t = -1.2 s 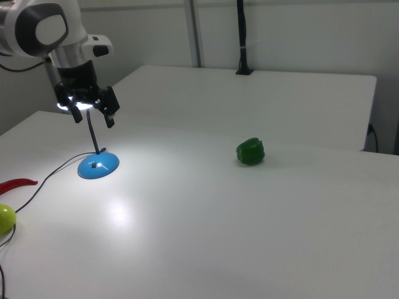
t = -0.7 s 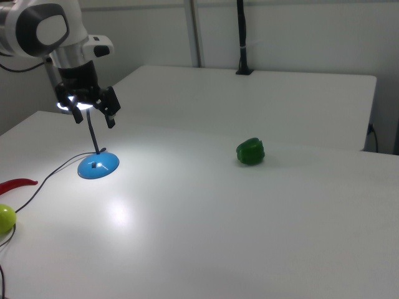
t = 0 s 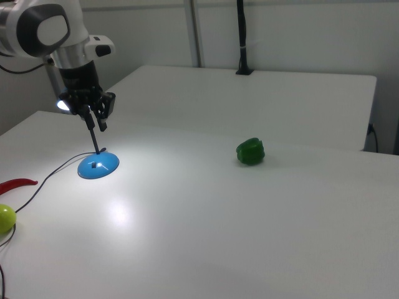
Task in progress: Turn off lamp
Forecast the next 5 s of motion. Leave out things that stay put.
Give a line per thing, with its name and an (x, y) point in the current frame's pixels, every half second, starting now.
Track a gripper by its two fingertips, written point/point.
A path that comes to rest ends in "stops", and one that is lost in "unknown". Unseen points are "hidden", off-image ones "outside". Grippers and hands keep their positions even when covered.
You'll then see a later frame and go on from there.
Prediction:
robot gripper: (91, 128)/(103, 130) (95, 131)/(100, 132) (94, 137)/(97, 137) (91, 145)/(94, 145) (94, 155)/(97, 154) (98, 165)/(102, 165) (101, 169)/(104, 168) (101, 170)/(104, 169) (96, 171)/(99, 170) stops

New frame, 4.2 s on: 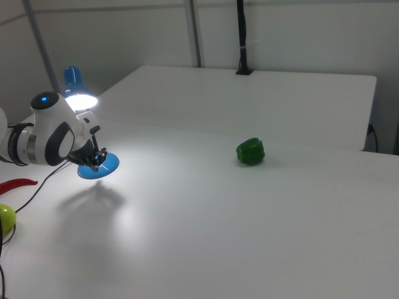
robot gripper: (94, 171)/(97, 171) (94, 170)/(97, 169) (94, 169)/(97, 168) (93, 168)/(97, 167) (93, 168)/(96, 167) (92, 168)/(95, 167) (88, 169)/(92, 169) (81, 173)/(89, 173) (74, 177)/(85, 177) (67, 159)/(87, 162) (62, 131)/(92, 138)

